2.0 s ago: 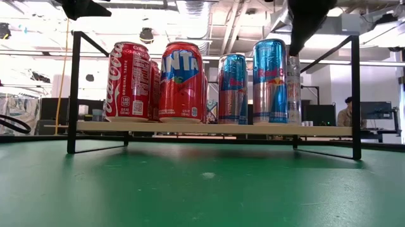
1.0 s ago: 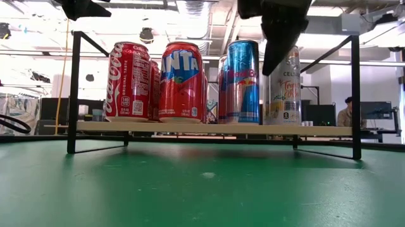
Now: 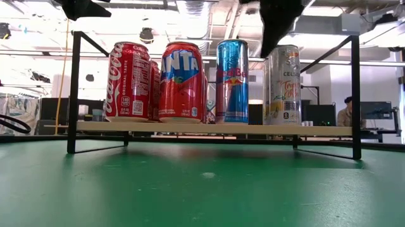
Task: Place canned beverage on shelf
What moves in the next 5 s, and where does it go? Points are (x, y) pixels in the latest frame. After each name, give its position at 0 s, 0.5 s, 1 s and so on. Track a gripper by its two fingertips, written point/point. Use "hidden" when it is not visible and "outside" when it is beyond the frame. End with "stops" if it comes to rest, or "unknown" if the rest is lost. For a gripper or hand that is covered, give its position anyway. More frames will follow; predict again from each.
robot's left gripper: (113, 14)/(113, 1) (113, 15)/(113, 1) (113, 15)/(113, 2) (113, 15)/(112, 2) (113, 15)/(112, 2) (113, 15)/(112, 2) (113, 15)/(112, 2) outside outside outside outside
robot's right gripper: (264, 64)/(264, 64) (250, 48)/(250, 48) (255, 66)/(255, 66) (252, 74)/(252, 74) (248, 73)/(248, 73) (245, 73)/(245, 73) (256, 31)/(256, 31) outside outside outside outside

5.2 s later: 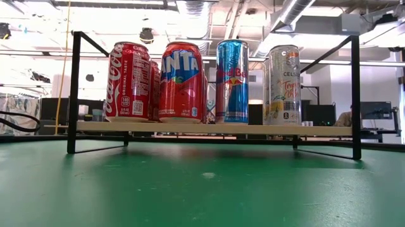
silver Celsius Tropical Vibe can: hidden hidden (9, 32) (112, 46) (145, 64) (152, 75) (156, 77) stops
robot's left gripper: outside outside outside outside (172, 34)/(129, 10) (188, 35)/outside (193, 16)/outside (161, 9)/outside (152, 6)/outside (153, 22)/outside (157, 32)/outside

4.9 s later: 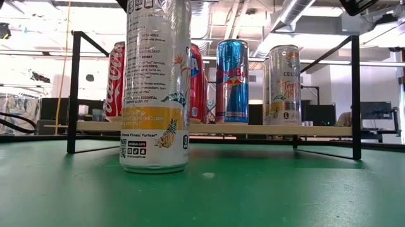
silver Celsius Tropical Vibe can: (157, 77) (158, 73) (159, 68) (161, 62) (163, 67) (167, 73) (170, 78) stops
robot's left gripper: (156, 32)/outside (170, 31)/(198, 6) outside outside (199, 31)/outside (189, 3)/outside outside outside outside outside (48, 35)/outside
robot's right gripper: outside outside outside outside outside outside outside (284, 17)/(284, 18) outside outside outside

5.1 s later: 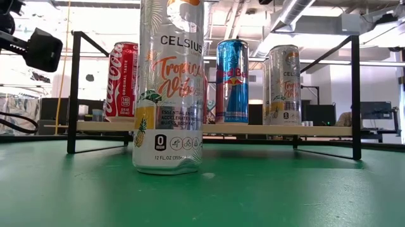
silver Celsius Tropical Vibe can: (170, 78) (170, 78) (170, 78) (170, 78) (170, 78) (167, 78) (165, 78) (166, 73) (187, 53) (262, 56) (294, 68)
robot's right gripper: outside outside outside outside outside/(170, 5) outside/(164, 18) outside/(161, 27) outside/(163, 26) outside outside (291, 30)/(283, 42)

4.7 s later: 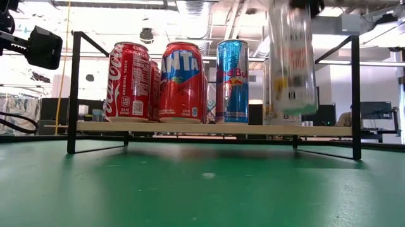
silver Celsius Tropical Vibe can: (292, 57) (295, 76) stops
robot's right gripper: outside/(275, 16) (292, 35)/(284, 46) (294, 39)/(283, 53) (298, 9)/(287, 28) (319, 19)/(316, 31) (323, 43)/(323, 44) (320, 72)/(320, 72) (326, 87)/(326, 87) stops

